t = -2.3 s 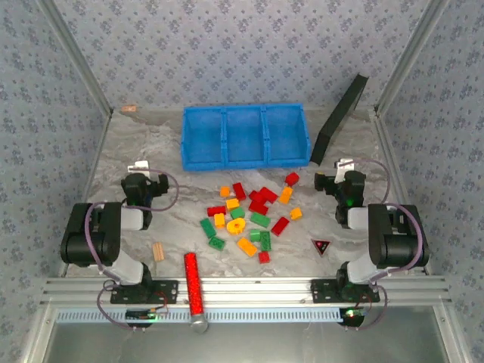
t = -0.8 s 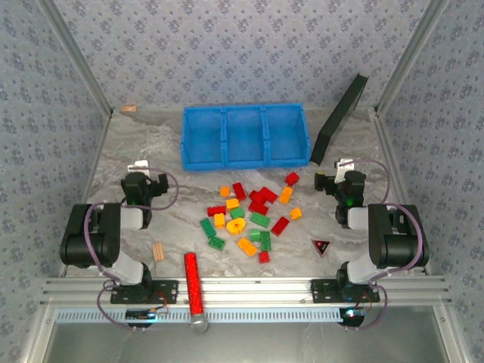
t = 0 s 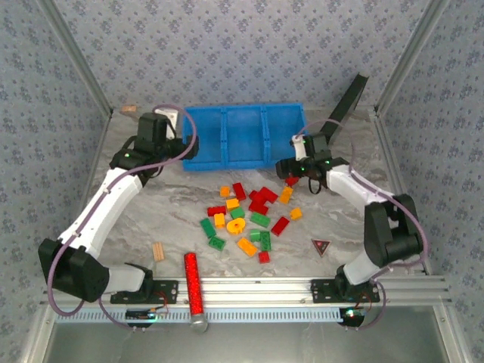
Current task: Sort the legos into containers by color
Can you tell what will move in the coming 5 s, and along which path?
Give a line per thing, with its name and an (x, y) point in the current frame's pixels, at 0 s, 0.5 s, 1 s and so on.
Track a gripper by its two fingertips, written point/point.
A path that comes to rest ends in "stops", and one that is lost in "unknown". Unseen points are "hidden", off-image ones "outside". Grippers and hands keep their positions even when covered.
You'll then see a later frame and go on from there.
small red brick: (292, 178) (292, 178) (292, 178) (294, 180) (295, 179) (291, 165) (287, 152) stops
robot's left gripper: (162, 138)/(191, 140) (167, 146)/(196, 150) (166, 150)/(195, 154) (165, 148)/(194, 153) (164, 149)/(193, 153) (179, 163)/(207, 170) (241, 191)/(264, 205) (268, 187)/(288, 199) (279, 189)/(297, 201) (285, 190)/(298, 198) (289, 194)/(296, 197)
robot's right gripper: (280, 167)/(301, 163) (280, 179)/(299, 174) (286, 178)/(299, 175) (288, 178)/(297, 175) (291, 175)/(301, 173) (283, 147)/(292, 145) (282, 147)/(291, 146) (280, 148)/(294, 147) (280, 139)/(295, 138) (302, 134)/(320, 134) (317, 167)/(335, 170)

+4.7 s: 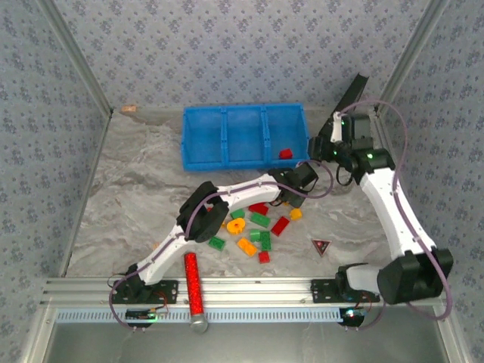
small red brick: (286, 154) (286, 154) (286, 154) (286, 154) (286, 154) (286, 154) (286, 154) (285, 158) (283, 173) hidden hidden
orange brick: (286, 197) (284, 197) (268, 154) (247, 133) (247, 154) (246, 156) (246, 157) (245, 158) (242, 162) stops
robot's left gripper: (287, 192)/(297, 198) (286, 190)/(292, 194) (270, 143)/(277, 146) (246, 123)/(253, 124) (245, 148)/(252, 149) (243, 154)/(251, 155) (242, 154)/(255, 155) (239, 151)/(256, 153) (235, 129)/(256, 132) (179, 146)/(200, 144) (172, 208)/(191, 200)
robot's right gripper: (312, 145)/(330, 147) (315, 186)/(332, 188) (295, 229)/(310, 230) (265, 232)/(281, 231) (257, 235)/(273, 233) (256, 241)/(271, 238) (261, 243)/(272, 241) (264, 244)/(272, 242) (263, 231)/(270, 229) (236, 176)/(243, 174) (208, 140)/(215, 137)

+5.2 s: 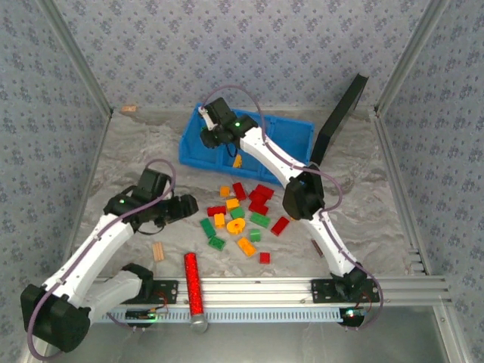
long green brick: (208, 228) (208, 228) (207, 228) (207, 228) (206, 228) (204, 185) (205, 155) (210, 156) (216, 156) stops
robot's left gripper: (176, 216)/(195, 208) (189, 233)/(209, 227) (193, 230)/(211, 224) (201, 230)/(213, 225) (203, 230)/(210, 228) (200, 179)/(207, 177) (202, 153)/(208, 150) (203, 157)/(214, 152) (203, 145)/(217, 139) (191, 135)/(207, 129) (166, 185)/(184, 180)
robot's right gripper: (207, 138)/(213, 135) (201, 147)/(208, 142) (202, 152)/(210, 144) (216, 150)/(225, 142) (237, 185)/(249, 174) (231, 242)/(241, 224) (219, 251)/(225, 231) (213, 255)/(220, 234) (212, 248)/(215, 239) (215, 236)/(218, 230) (202, 160)/(206, 155)

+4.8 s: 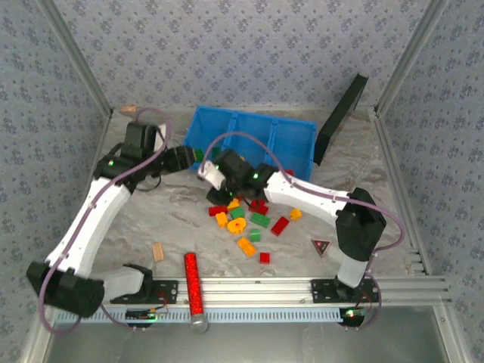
long orange brick: (247, 247) (247, 247) (247, 247) (247, 247) (247, 247) (245, 246) (236, 245) (241, 191) (257, 147) (250, 158) (250, 164)
robot's left gripper: (174, 162)/(191, 156) (170, 207)/(188, 202) (196, 230)/(215, 227) (218, 242)/(238, 240) (228, 248)/(248, 246) (235, 250)/(254, 247) (234, 250)/(243, 249) (233, 184)/(241, 183) (253, 146)/(261, 146) (247, 160)/(254, 160) (245, 169)/(256, 168)
robot's right gripper: (211, 196)/(214, 191) (197, 145)/(201, 141) (202, 155)/(206, 149) (201, 157)/(207, 147) (213, 153)/(221, 140) (234, 153)/(244, 140) (263, 154)/(279, 145) (288, 212)/(307, 213) (271, 248)/(290, 249) (255, 253)/(276, 253) (256, 256)/(270, 256)

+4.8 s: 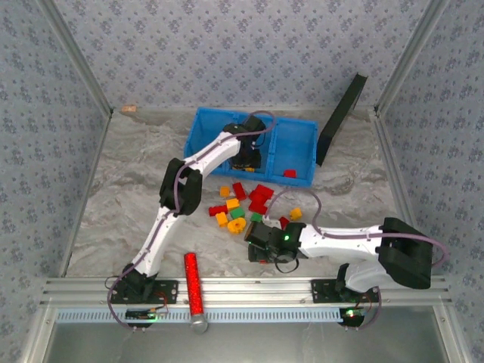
small red brick: (265, 258) hidden hidden hidden hidden hidden (285, 160) stops
robot's left gripper: (246, 168)/(254, 167) (245, 165)/(259, 164) (244, 143)/(260, 141) (229, 176)/(247, 177) (237, 224)/(256, 227) (245, 235)/(263, 239) (248, 236)/(265, 240) (249, 236)/(261, 238) (246, 227)/(254, 228) (226, 166)/(234, 165) (207, 132)/(215, 130)
robot's right gripper: (255, 254)/(272, 254) (260, 257)/(268, 257) (283, 231)/(290, 232) (293, 168)/(300, 169) (286, 152)/(292, 152) (282, 157)/(289, 156) (281, 158)/(292, 158) (285, 148)/(298, 148) (285, 189)/(304, 191) (277, 228)/(297, 232) (278, 231)/(298, 238)

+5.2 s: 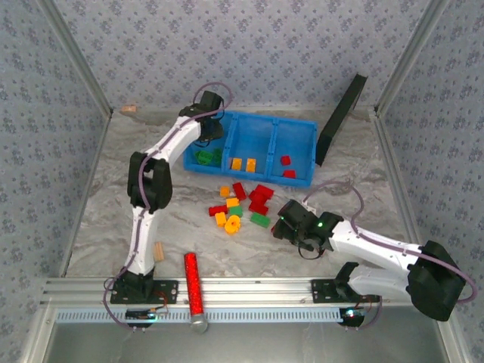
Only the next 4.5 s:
long red brick: (280, 226) (280, 226) (280, 226) (281, 225) (288, 228) (285, 192) hidden (290, 150) (295, 155) (295, 157)
robot's left gripper: (207, 136)/(214, 134) (207, 143)/(214, 141) (204, 149)/(217, 145) (204, 139)/(217, 135) (202, 131)/(217, 126) (218, 178)/(236, 181) (245, 208)/(265, 219) (249, 212)/(270, 226) (253, 214)/(275, 228) (252, 215)/(271, 225)
robot's right gripper: (280, 231)/(299, 239) (278, 227)/(297, 236) (279, 221)/(295, 231) (280, 223)/(293, 230) (287, 228)/(292, 230) (282, 189)/(287, 190) (284, 154)/(289, 154) (286, 147)/(292, 147) stops

